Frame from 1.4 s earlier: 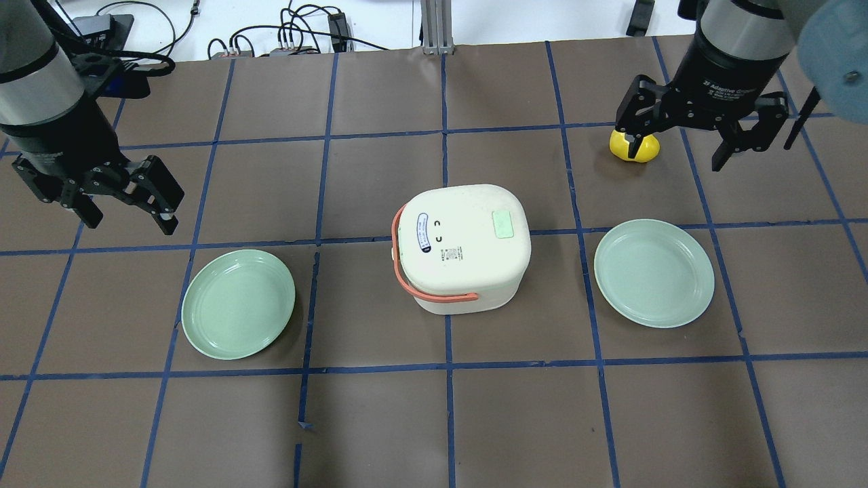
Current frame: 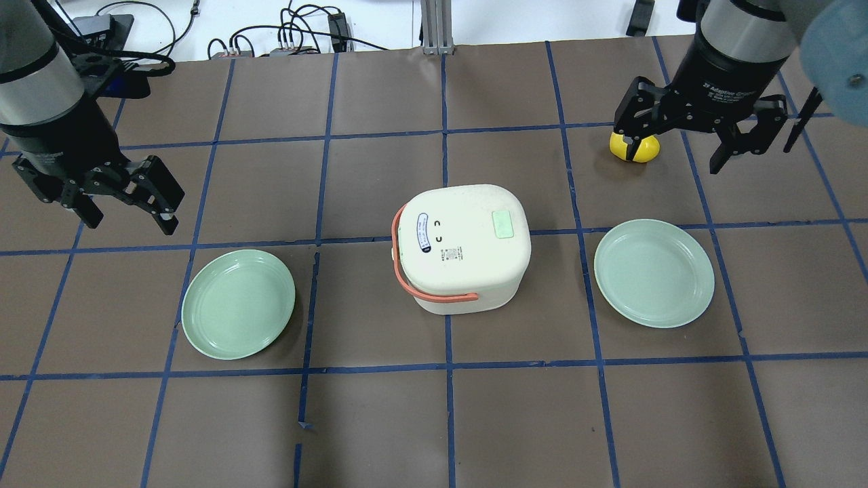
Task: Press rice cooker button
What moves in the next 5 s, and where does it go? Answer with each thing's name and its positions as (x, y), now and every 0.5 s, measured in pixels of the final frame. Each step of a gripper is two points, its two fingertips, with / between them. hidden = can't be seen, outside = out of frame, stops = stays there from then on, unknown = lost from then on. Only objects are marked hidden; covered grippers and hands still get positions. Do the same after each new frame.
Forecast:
robot's right gripper: (633, 153)/(710, 166) (633, 153)/(710, 166) (633, 153)/(709, 166) (576, 160)/(648, 169) (507, 189)/(546, 192) (507, 197)/(507, 197) (506, 208)/(506, 208) (507, 220)/(507, 220) stops

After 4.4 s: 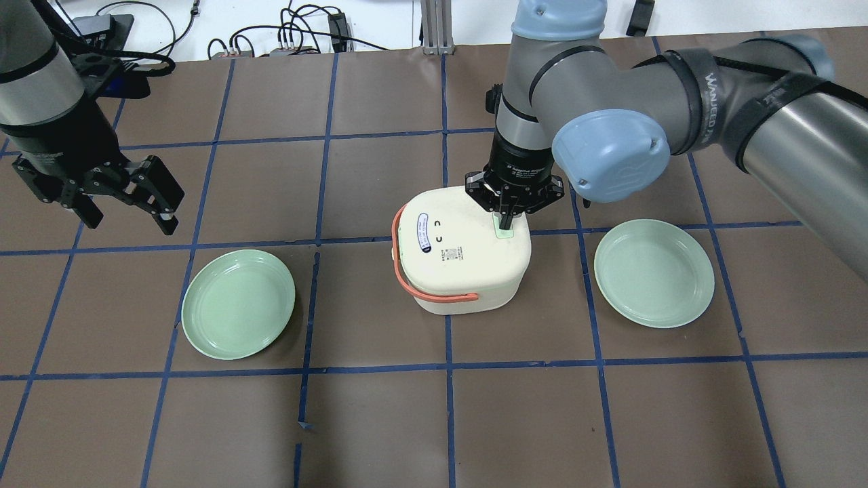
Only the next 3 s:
robot's right gripper: (506, 221)/(506, 221) (506, 223)/(506, 223) (507, 221)/(507, 221) (515, 184)/(515, 184) (554, 143)/(589, 143) (601, 134)/(675, 136) (603, 131)/(677, 135)

